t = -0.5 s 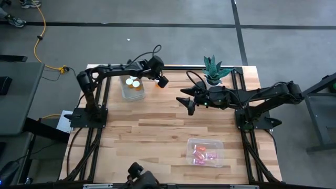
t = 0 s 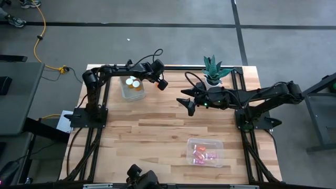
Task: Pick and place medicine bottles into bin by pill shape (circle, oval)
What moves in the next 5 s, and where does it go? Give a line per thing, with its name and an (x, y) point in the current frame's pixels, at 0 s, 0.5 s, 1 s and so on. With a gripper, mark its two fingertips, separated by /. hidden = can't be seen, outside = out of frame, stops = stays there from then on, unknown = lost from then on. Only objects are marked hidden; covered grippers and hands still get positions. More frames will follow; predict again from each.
orange pill bottle with white cap: (157, 83) hidden hidden hidden hidden hidden hidden (130, 91) stops
robot's left gripper: (156, 77)/(163, 83) (156, 78)/(162, 83) (158, 79)/(162, 82) (143, 75)/(146, 80) (127, 85)/(132, 88) (127, 86)/(132, 90) (131, 82)/(138, 88) (138, 88)/(138, 93) (130, 106)/(130, 106) (129, 108)/(129, 108) (132, 109)/(132, 109)
robot's right gripper: (177, 99)/(181, 92) (177, 99)/(181, 92) (177, 99)/(181, 92) (178, 100)/(182, 93) (178, 101)/(182, 93) (178, 101)/(182, 93) (178, 101)/(182, 93) (178, 101)/(182, 93) (182, 99)/(182, 98) (195, 105)/(195, 105) (206, 100)/(206, 100)

